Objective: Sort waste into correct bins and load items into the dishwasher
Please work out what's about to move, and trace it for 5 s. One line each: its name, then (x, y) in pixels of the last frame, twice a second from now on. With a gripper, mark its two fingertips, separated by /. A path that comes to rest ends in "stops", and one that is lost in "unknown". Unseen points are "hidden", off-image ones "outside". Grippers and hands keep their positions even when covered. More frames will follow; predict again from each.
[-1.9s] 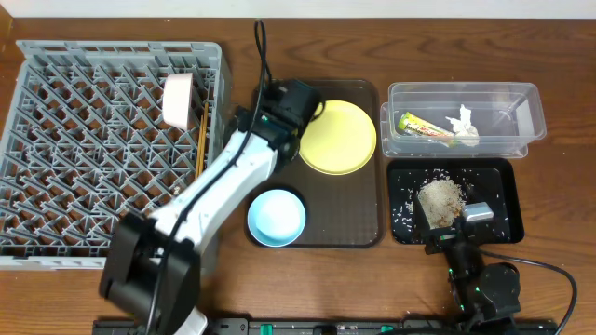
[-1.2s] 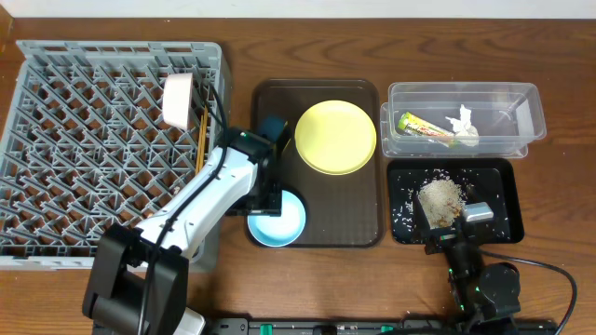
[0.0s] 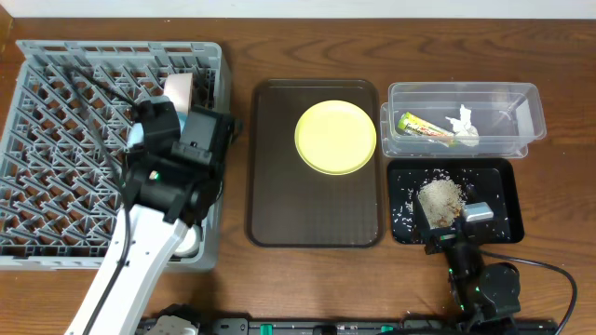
light blue bowl: (156, 126) (151, 144) (152, 155) (168, 161) (185, 171) (190, 172) stops
pale pink bowl: (178, 100) (178, 100) (178, 100) (178, 100) (178, 100) hidden (203, 105) stops
yellow plate: (335, 137) (335, 137) (335, 137) (335, 137) (335, 137) (335, 137) (335, 137) (335, 137) (335, 137) (305, 131) (275, 126)
robot's left gripper: (132, 151)/(133, 151) (125, 156)/(126, 156) (133, 159)/(134, 159) (149, 170)/(164, 173) (164, 154)/(201, 150) (167, 92)/(177, 89) (183, 119)/(206, 116) (191, 103)/(217, 102) (283, 117)/(309, 126) (289, 135)/(313, 136) (289, 139)/(290, 139)

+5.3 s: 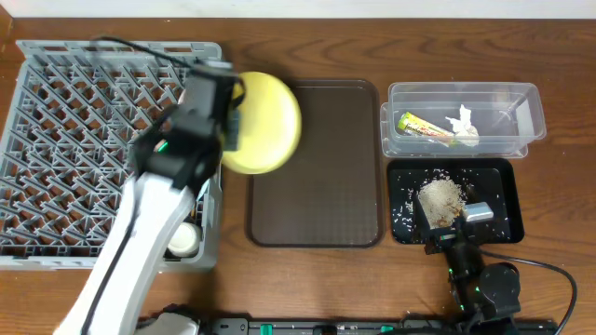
yellow plate: (257, 123) (152, 118) (121, 118) (122, 115) (116, 113) (123, 130) (132, 149) stops
robot's left gripper: (204, 113)/(205, 113) (96, 103)/(97, 104) (101, 106)/(102, 106) (96, 91)/(97, 92) (86, 92)/(87, 92) (74, 88)/(104, 101) (105, 117)/(152, 119) (192, 173)/(244, 188) (192, 155)/(247, 171) (167, 174)/(218, 177) (163, 187)/(212, 187)

